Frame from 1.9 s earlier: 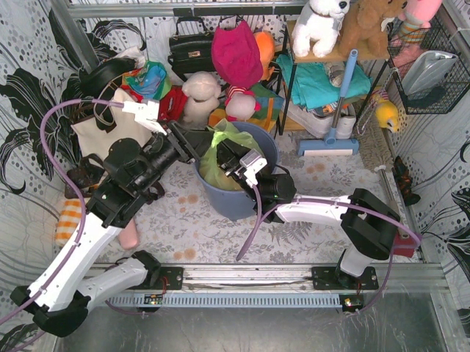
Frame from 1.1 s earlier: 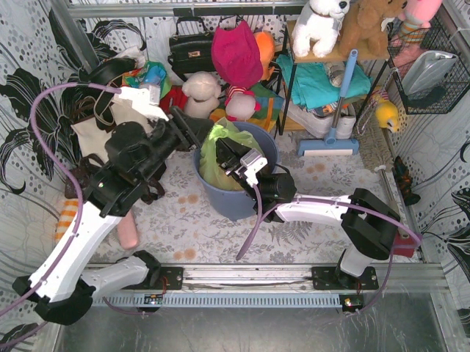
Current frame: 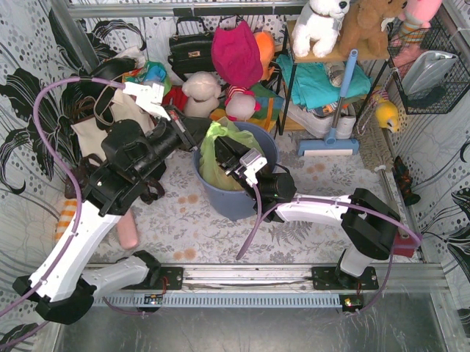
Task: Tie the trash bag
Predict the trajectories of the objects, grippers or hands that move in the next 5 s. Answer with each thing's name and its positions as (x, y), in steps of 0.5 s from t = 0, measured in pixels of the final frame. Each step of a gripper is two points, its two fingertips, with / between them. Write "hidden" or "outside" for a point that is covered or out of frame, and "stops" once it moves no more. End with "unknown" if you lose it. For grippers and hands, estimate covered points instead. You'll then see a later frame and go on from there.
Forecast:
robot's left gripper: (213, 121)/(213, 121) (201, 120)/(207, 120) (205, 132)/(215, 133) (215, 142)/(224, 144) (192, 128)/(202, 127) (204, 122)/(215, 120) (202, 123)/(213, 122) (197, 126)/(207, 125) (193, 117)/(205, 115) (199, 118)/(206, 117) (204, 120)/(207, 120)
robot's right gripper: (207, 125)/(208, 125) (208, 125)/(208, 125) (208, 124)/(208, 124) (208, 125)/(208, 125) (208, 123)/(208, 123) (206, 124)/(206, 124) (200, 119)/(200, 119) (197, 122)/(197, 122) (200, 118)/(200, 118) (201, 118)/(201, 118) (203, 116)/(203, 116)

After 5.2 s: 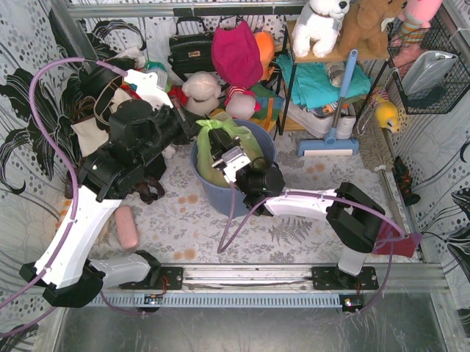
robot's right gripper: (204, 115)/(204, 115) (198, 121)/(207, 115) (201, 125)/(208, 120) (200, 129)/(207, 123) (210, 131)/(219, 124) (214, 143)/(224, 134) (220, 147)/(229, 139) (226, 146)/(233, 140) (230, 148)/(234, 144) (230, 148)/(230, 148) (220, 146)/(220, 146)

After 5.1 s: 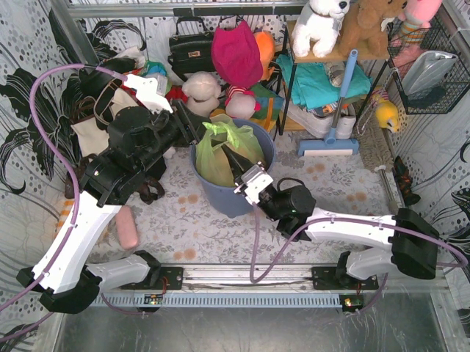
robot's left gripper: (199, 120)/(211, 120) (199, 120)/(211, 120) (199, 120)/(211, 120) (199, 120)/(211, 121) (200, 121)/(212, 121) (201, 122)/(213, 122) (202, 124)/(214, 125) (205, 137)/(214, 138) (193, 140)/(202, 141) (178, 128)/(191, 128) (198, 136)/(206, 137)
robot's right gripper: (222, 145)/(222, 145) (232, 152)/(240, 144) (231, 148)/(237, 143) (232, 142)/(235, 139) (227, 144)/(227, 144) (211, 138)/(211, 138) (215, 119)/(215, 119) (207, 119)/(207, 119) (198, 123)/(198, 123) stops

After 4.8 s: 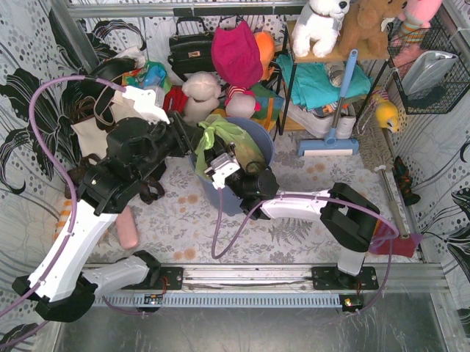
robot's left gripper: (196, 131)/(206, 132) (203, 143)/(207, 144) (182, 127)/(190, 126) (190, 123)/(204, 122) (195, 117)/(211, 116) (203, 115)/(204, 115) (201, 114)/(201, 114) (198, 112)/(198, 112) (199, 110)/(199, 110) stops
robot's right gripper: (199, 122)/(199, 122) (198, 122)/(198, 122) (200, 120)/(200, 120) (200, 120)/(200, 120) (200, 120)/(200, 120) (199, 121)/(199, 121) (197, 123)/(201, 119) (201, 126)/(205, 123) (216, 131)/(224, 126) (202, 128)/(213, 119) (199, 138)/(209, 130)

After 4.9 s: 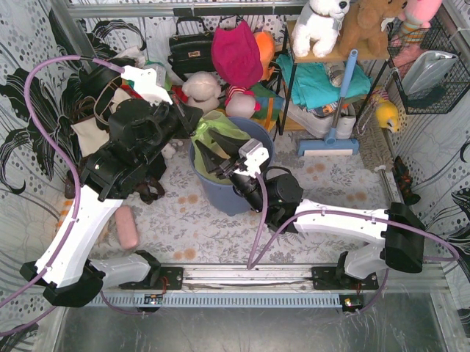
robot's left gripper: (201, 110)/(201, 110) (202, 111)/(202, 111) (204, 113)/(204, 113) (204, 112)/(204, 112) (209, 112)/(209, 112) (210, 112)/(210, 112) (211, 112)/(211, 112) (202, 114)/(219, 116) (198, 129)/(211, 126) (209, 124)/(221, 120) (204, 102)/(215, 98)
robot's right gripper: (198, 139)/(208, 131) (194, 136)/(202, 131) (206, 134)/(206, 134) (220, 141)/(220, 141) (227, 146)/(236, 141) (215, 129)/(227, 120) (208, 128)/(219, 119) (215, 125)/(215, 125) stops

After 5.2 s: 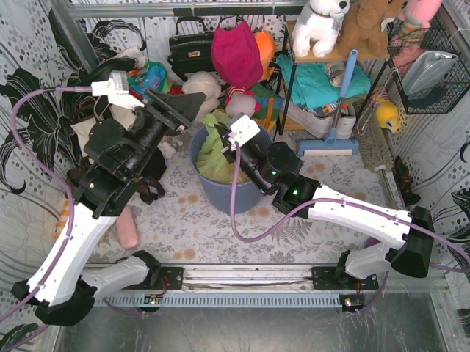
robot's left gripper: (192, 100)/(204, 94) (193, 125)/(199, 109) (204, 124)/(205, 101) (206, 116)/(206, 110) (206, 120)/(206, 108) (210, 117)/(211, 116) (198, 107)/(198, 107) (196, 105)/(199, 101) (201, 119)/(211, 109) (197, 132)/(209, 119) (206, 130)/(214, 120)
robot's right gripper: (216, 123)/(216, 123) (216, 123)/(216, 123) (216, 123)/(216, 123) (216, 123)/(216, 123) (216, 123)/(216, 123) (217, 122)/(217, 122) (217, 125)/(219, 124) (239, 128)/(249, 123) (231, 136)/(246, 133) (224, 139)/(237, 138) (226, 137)/(232, 137)

